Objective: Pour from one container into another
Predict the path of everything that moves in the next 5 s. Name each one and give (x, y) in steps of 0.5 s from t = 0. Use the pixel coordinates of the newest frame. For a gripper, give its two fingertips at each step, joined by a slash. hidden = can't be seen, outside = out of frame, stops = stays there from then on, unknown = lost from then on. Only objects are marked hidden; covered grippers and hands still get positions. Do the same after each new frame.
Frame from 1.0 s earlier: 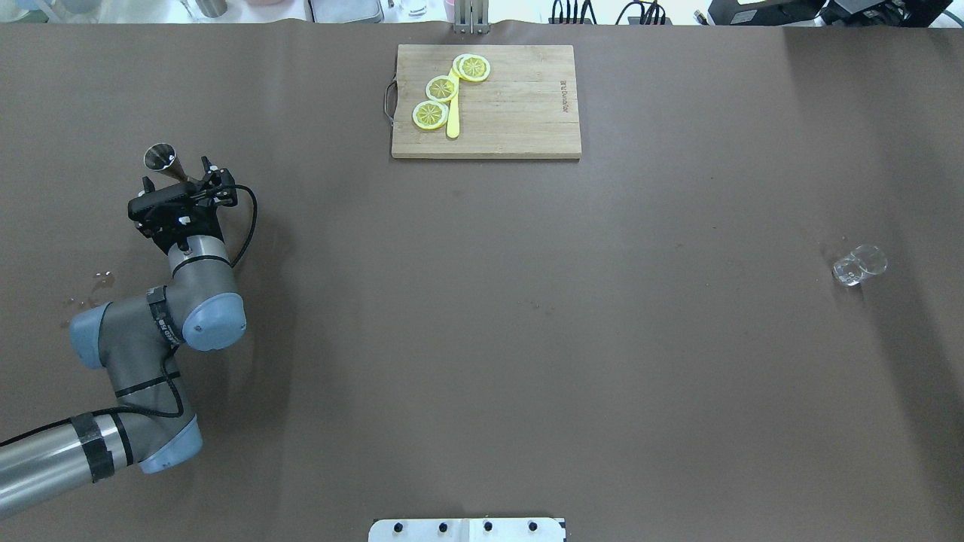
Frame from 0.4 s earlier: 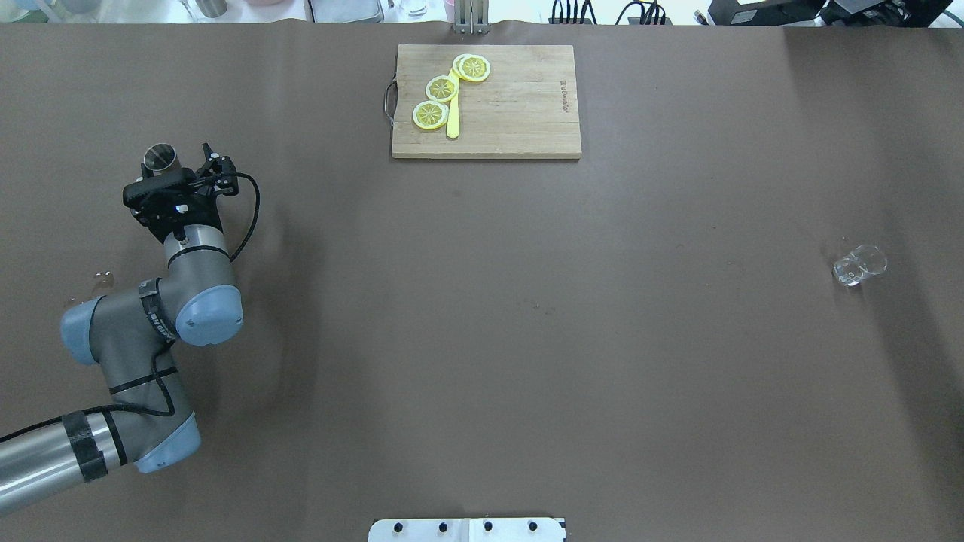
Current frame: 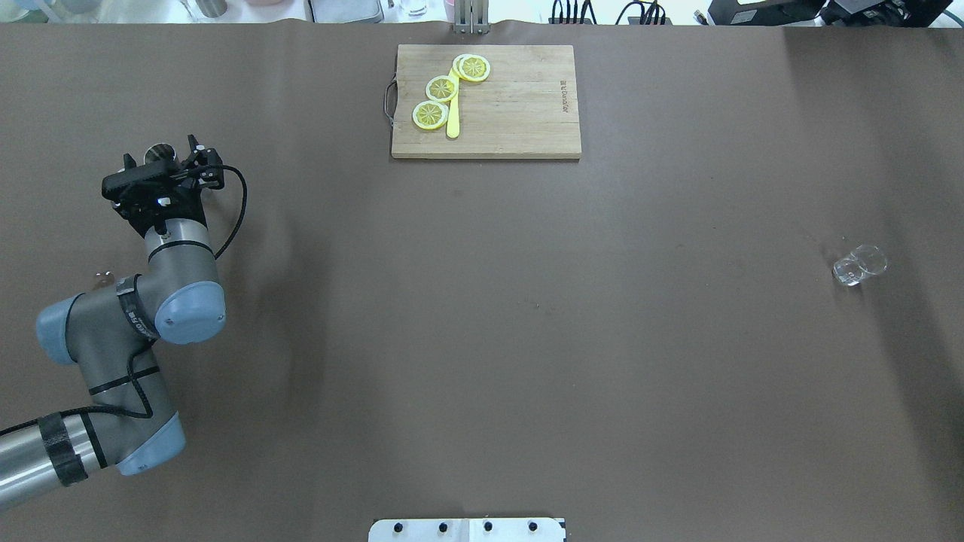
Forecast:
robot's left gripper: (134, 155)/(193, 138) (125, 135)/(188, 120) (144, 128)/(212, 121) (184, 144)/(253, 152) (226, 179)/(287, 198) (232, 172)/(293, 196) (234, 153)/(290, 185) (185, 129)/(239, 161) (101, 106)/(152, 135) (18, 107)/(71, 132) outside

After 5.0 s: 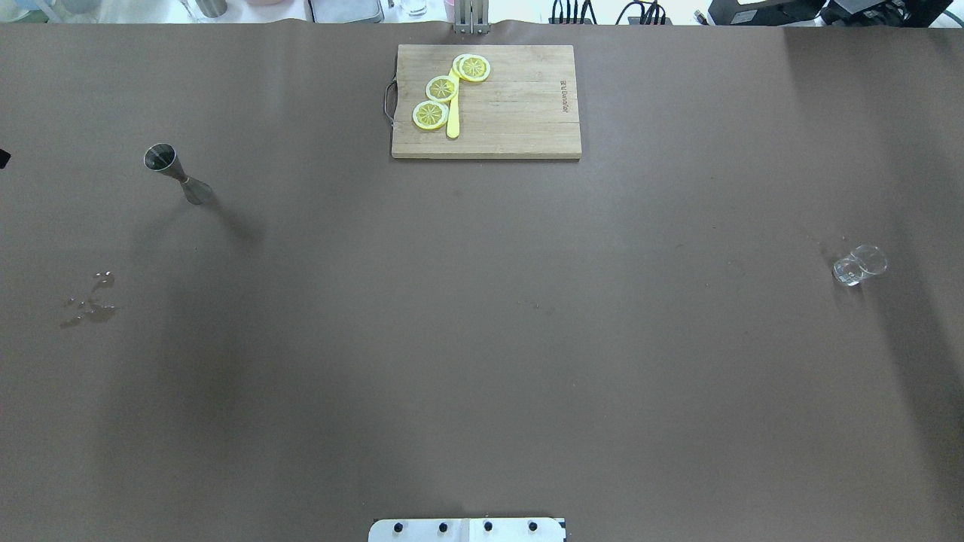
robot's left gripper: outside/(6, 162) outside outside outside outside outside outside outside outside outside outside

